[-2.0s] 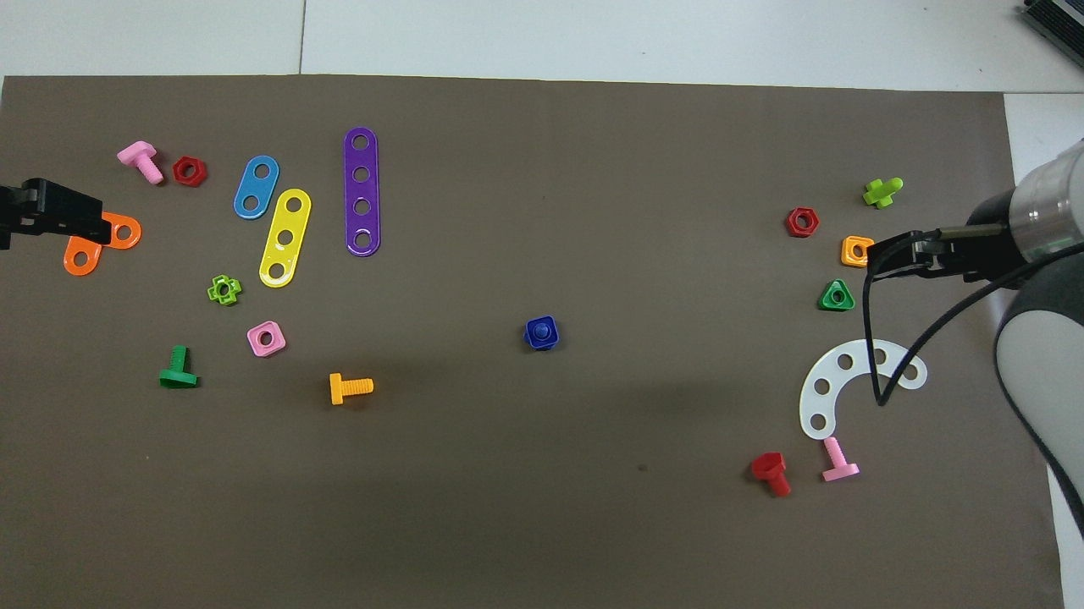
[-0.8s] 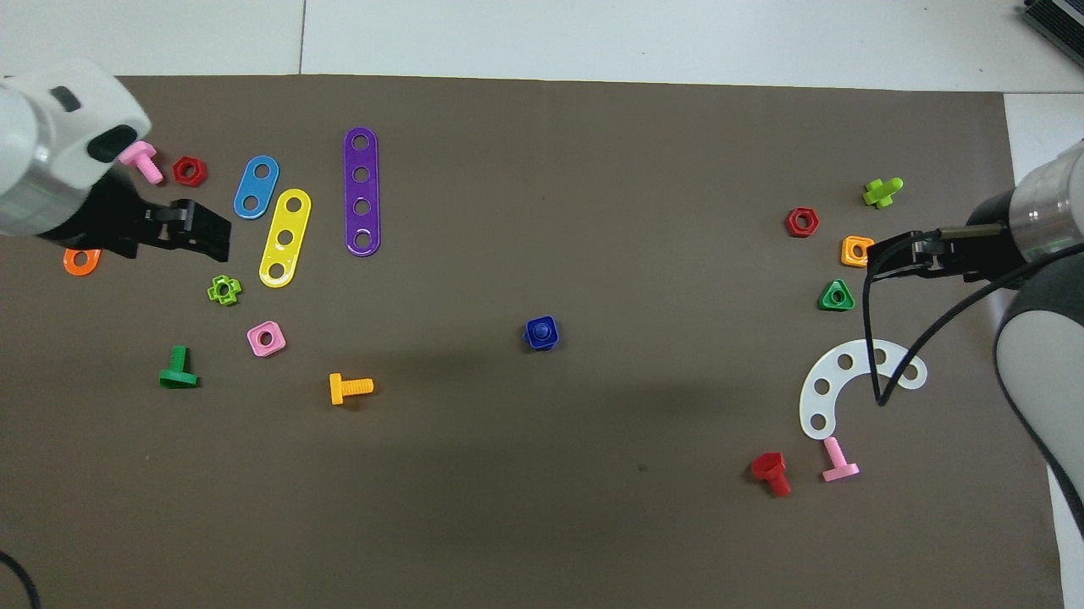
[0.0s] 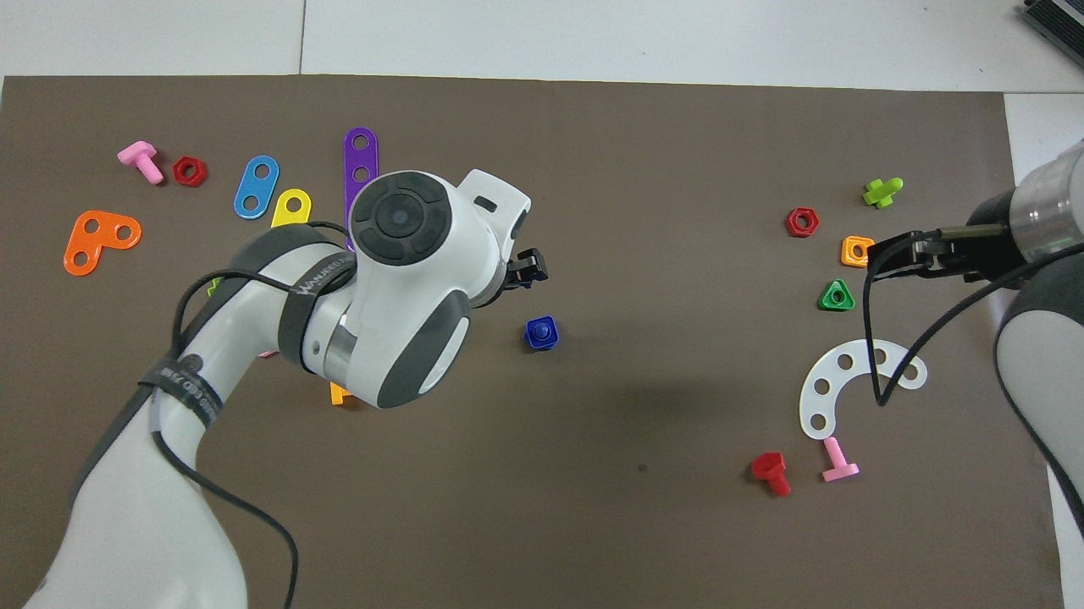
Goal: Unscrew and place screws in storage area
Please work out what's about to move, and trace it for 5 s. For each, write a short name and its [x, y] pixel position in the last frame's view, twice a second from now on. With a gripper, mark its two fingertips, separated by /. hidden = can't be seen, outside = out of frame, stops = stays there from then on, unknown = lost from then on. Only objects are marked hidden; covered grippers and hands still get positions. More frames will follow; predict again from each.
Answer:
blue square nut: [540, 332] [540, 332] hidden hidden hidden [535, 321] [439, 282] [349, 269] [349, 297] stops
robot's left gripper: [547, 289]/[491, 304] [562, 316]/[513, 324] [558, 322]/[517, 329] [553, 323]/[523, 328] [551, 316]/[523, 322] [533, 298]/[504, 305] [444, 256]/[413, 262] [360, 263]/[330, 262] [361, 296]/[333, 292] [352, 287]/[293, 279] [203, 287]/[134, 279]
robot's right gripper: [967, 270]/[876, 271] [967, 270]/[876, 271] [967, 270]/[876, 271] [967, 270]/[876, 271] [967, 270]/[876, 271] [967, 270]/[876, 271] [964, 274]/[876, 275] [878, 263]/[799, 260] [670, 287]/[605, 280] [598, 300]/[542, 296] [568, 305]/[522, 305]

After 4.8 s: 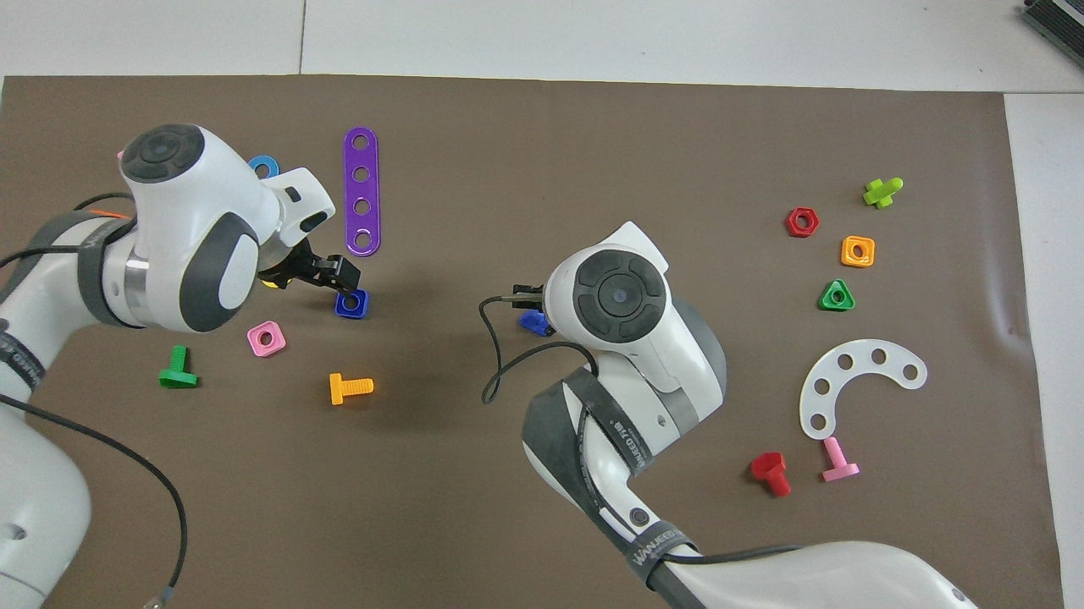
blue triangle-head screw: [535, 320] hidden hidden hidden hidden [769, 286] [774, 293] stops
robot's left gripper: [281, 281]/[219, 273] [141, 279]/[60, 269] [79, 266]/outside [98, 257]/outside [103, 270]/[6, 269] [100, 269]/[2, 267] [90, 262]/outside [85, 259]/outside [84, 257]/outside stops
robot's right gripper: [579, 301]/[528, 300] [559, 310]/[519, 311] [545, 313]/[530, 314] [581, 289]/[569, 288] [729, 262]/[716, 260] [786, 274]/[774, 272] [792, 284]/[780, 282] [807, 285]/[768, 279] [867, 259]/[799, 247] [966, 246]/[881, 234] [1031, 264]/[934, 251]

